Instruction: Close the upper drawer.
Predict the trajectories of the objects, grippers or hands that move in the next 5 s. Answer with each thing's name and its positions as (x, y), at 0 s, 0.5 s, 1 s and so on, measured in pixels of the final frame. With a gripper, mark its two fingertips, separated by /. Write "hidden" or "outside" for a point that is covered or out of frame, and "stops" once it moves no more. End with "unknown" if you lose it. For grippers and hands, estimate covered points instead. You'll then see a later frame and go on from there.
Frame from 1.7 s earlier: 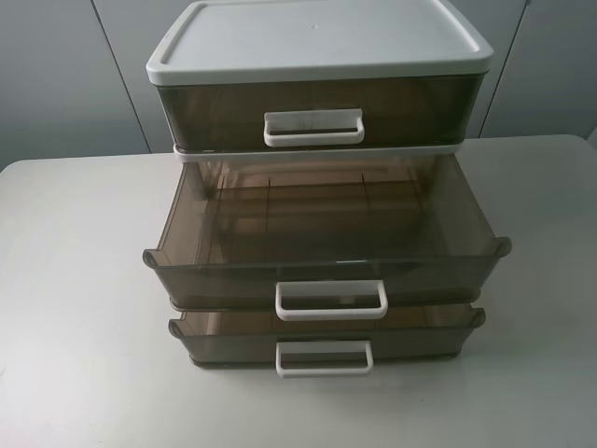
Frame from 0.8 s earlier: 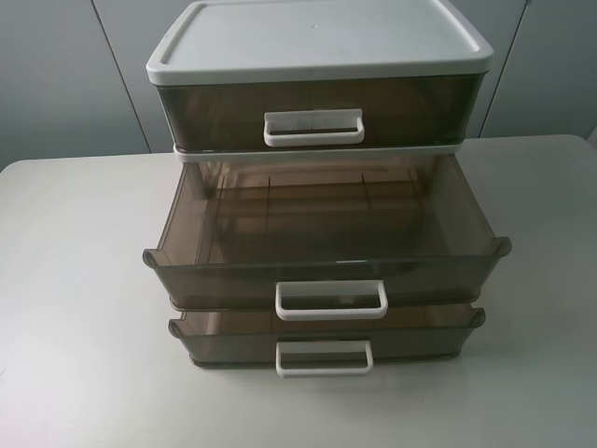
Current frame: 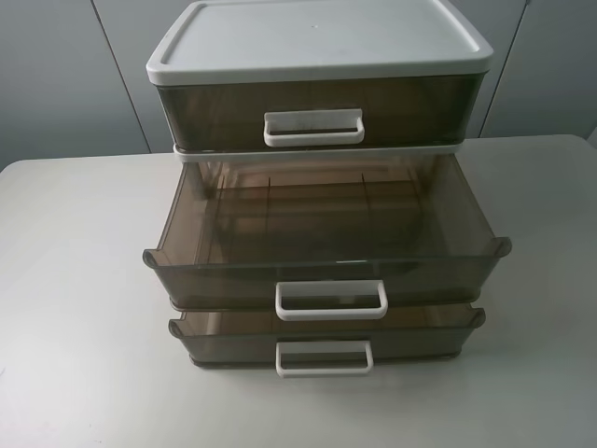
translucent brown drawer with white handle: (324, 230) (324, 230) (324, 230) (324, 230) (324, 230) (324, 230) (324, 230) (320, 220) (316, 205) (317, 198) (319, 190)
black robot gripper: outside outside (539, 129)/(595, 275) (463, 184)/(484, 328) (353, 270)/(343, 414) (324, 301)/(325, 446) (336, 299)/(344, 446) (342, 274)/(357, 436) (325, 246)/(338, 411) (314, 231)/(324, 389) (318, 212)/(326, 361)

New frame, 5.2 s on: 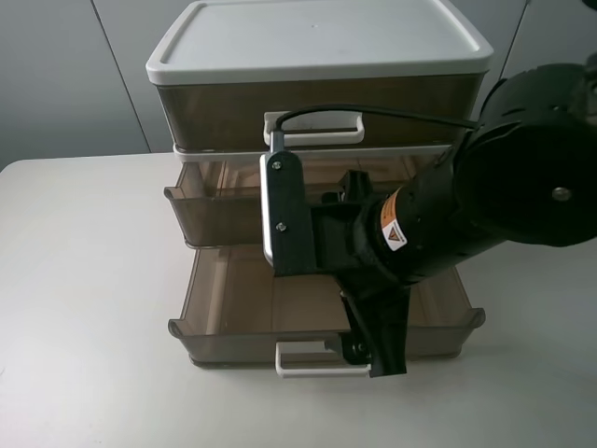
translucent brown drawer with white handle: (320, 186) (320, 178) (319, 167) (317, 161) stops
black robot gripper: (320, 199)/(326, 344) (323, 185)/(327, 321) (313, 169)/(313, 299) (306, 160)/(305, 287) (372, 152)/(358, 280) (456, 143)/(427, 273) (539, 133)/(496, 267) outside outside outside outside

